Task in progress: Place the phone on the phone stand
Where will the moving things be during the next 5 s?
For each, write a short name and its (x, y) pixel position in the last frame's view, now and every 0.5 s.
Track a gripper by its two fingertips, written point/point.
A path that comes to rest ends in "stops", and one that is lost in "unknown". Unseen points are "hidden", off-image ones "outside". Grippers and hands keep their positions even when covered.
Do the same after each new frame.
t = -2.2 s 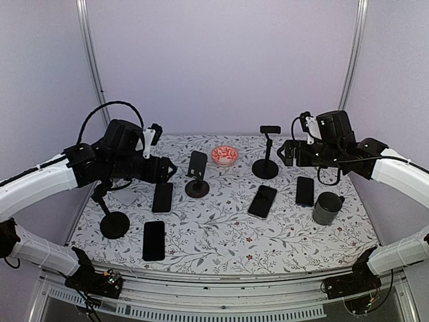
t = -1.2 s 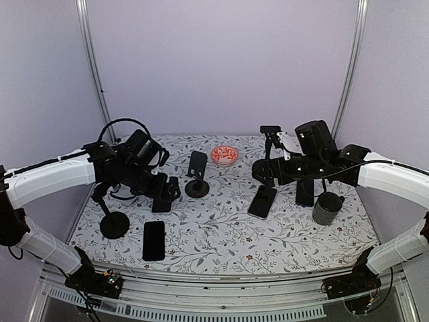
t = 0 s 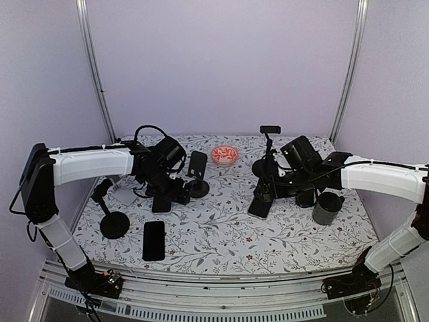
robot's left gripper: (163, 195)/(188, 201) (165, 178)/(189, 183) (166, 155)/(190, 160) (166, 154)/(190, 159) (167, 154)/(191, 159) (167, 156)/(192, 161) stops
robot's right gripper: (255, 193)/(279, 190) (250, 199)/(276, 198) (242, 192)/(267, 191) (240, 195)/(248, 194) (243, 202)/(243, 202) (247, 209)/(248, 209) (258, 213)/(261, 212) (258, 206)/(283, 200) (262, 210)/(286, 204) (259, 212)/(283, 206) (260, 212)/(281, 207)

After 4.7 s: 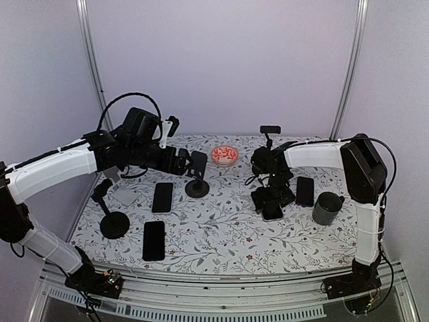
black phone with silver edge: (270, 204) (270, 204) (269, 204) (248, 196) (229, 183) (224, 178) (221, 175) (220, 176) (213, 177) (199, 173) (186, 166)
robot's left gripper: (168, 157)/(192, 163) (168, 158)/(192, 163) (169, 159)/(193, 162) (180, 159)/(202, 157) (192, 165)/(209, 162) (198, 171)/(212, 168) (209, 167)/(215, 166) (212, 167)/(213, 167) (205, 169)/(206, 169) (190, 165)/(191, 165) (175, 157)/(175, 157)
robot's right gripper: (259, 212)/(283, 206) (259, 212)/(281, 208) (261, 211)/(280, 208) (242, 207)/(260, 202) (223, 194)/(240, 188) (217, 190)/(234, 182) (215, 188)/(232, 178) (210, 191)/(230, 178) (214, 194)/(225, 183) (212, 199)/(222, 188) (188, 186)/(206, 170)

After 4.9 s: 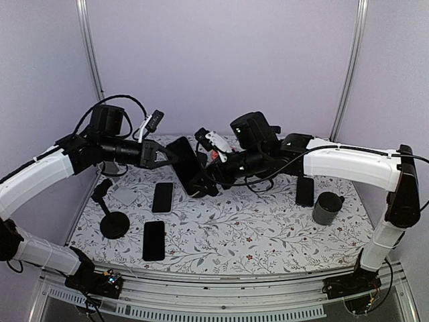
black phone with silver edge: (186, 166) (182, 162) (180, 160) (175, 157) (159, 143) (134, 138) (118, 145) (113, 151) (113, 157) (111, 159) (110, 160)
robot's left gripper: (176, 159)/(177, 159) (170, 152)/(171, 152) (168, 153)/(172, 151) (167, 150)/(168, 150) (150, 136)/(151, 136) (123, 134)/(125, 134) (106, 132)/(108, 133) (104, 143)/(105, 143) (105, 152)/(106, 153) (102, 153)/(103, 154) (102, 154)/(103, 155)
robot's right gripper: (190, 186)/(208, 171) (176, 189)/(195, 169) (181, 187)/(196, 171) (181, 187)/(196, 172) (188, 199)/(206, 179) (209, 200)/(227, 181) (221, 218)/(238, 200) (223, 218)/(240, 201) (229, 220)/(245, 203) stops

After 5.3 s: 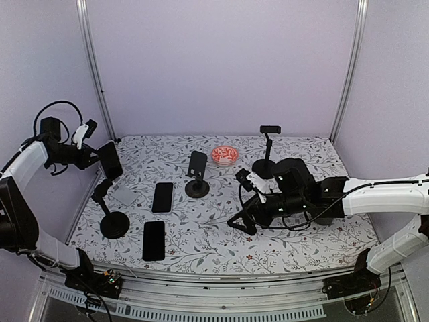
robot's left gripper: (101, 155)/(102, 156) (101, 160)/(102, 160) (96, 157)/(100, 159) (93, 156)/(100, 159) (91, 156)/(102, 160) (85, 153)/(102, 158) (90, 114)/(113, 123) (134, 122)/(160, 130) (133, 150)/(158, 158) (156, 181)/(175, 189) (145, 222)/(169, 231)
robot's right gripper: (228, 223)/(244, 207) (228, 227)/(244, 210) (227, 227)/(243, 210) (225, 226)/(242, 210) (225, 227)/(241, 210) (225, 229)/(241, 213) (216, 221)/(232, 205) (204, 205)/(221, 190) (211, 199)/(232, 189) (221, 200)/(244, 194) (223, 203)/(246, 196)

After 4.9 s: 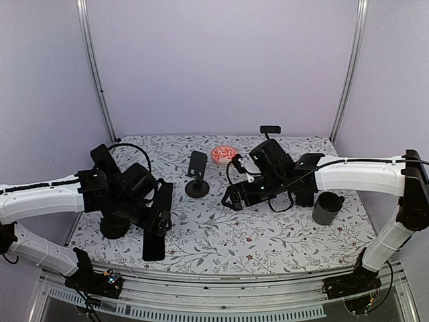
black phone: (154, 241) (154, 241) (154, 241) (154, 241) (163, 239) (183, 239) (184, 239) (184, 239) (191, 239) (202, 239) (209, 240)
robot's left gripper: (148, 217)/(171, 227) (135, 235)/(162, 240) (135, 242)/(161, 247) (143, 247)/(169, 252) (154, 243)/(176, 249) (172, 236)/(195, 246) (160, 236)/(163, 236) (160, 244)/(160, 244) (186, 248)/(186, 248) (194, 241)/(198, 244) (170, 184)/(191, 195)
robot's right gripper: (223, 202)/(246, 196) (225, 205)/(248, 198) (225, 208)/(247, 200) (225, 209)/(247, 200) (225, 210)/(246, 201) (227, 211)/(248, 202) (227, 211)/(249, 202) (227, 211)/(249, 202) (228, 212)/(250, 203) (230, 212)/(252, 204) (208, 228)/(232, 218)

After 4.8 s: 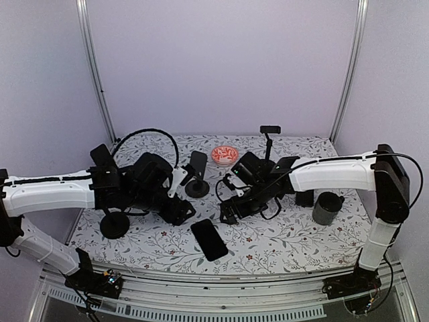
black phone: (209, 240) (209, 240) (209, 240) (210, 240) (218, 240) (234, 229) (229, 201) (225, 181) (223, 178) (210, 175) (206, 181)
robot's left gripper: (178, 201)/(194, 213) (156, 172)/(182, 179) (148, 166)/(176, 172) (148, 168)/(175, 175) (150, 168)/(177, 174) (155, 168)/(181, 172) (179, 172)/(200, 175) (208, 168)/(217, 169) (220, 166)/(221, 166) (200, 163)/(200, 164) (199, 166)/(199, 167)
robot's right gripper: (221, 221)/(244, 212) (197, 237)/(221, 225) (197, 245)/(221, 232) (202, 249)/(224, 236) (213, 248)/(232, 238) (227, 237)/(247, 227) (222, 210)/(242, 201) (218, 191)/(239, 183) (215, 190)/(241, 179) (230, 162)/(248, 154) (218, 187)/(224, 179)

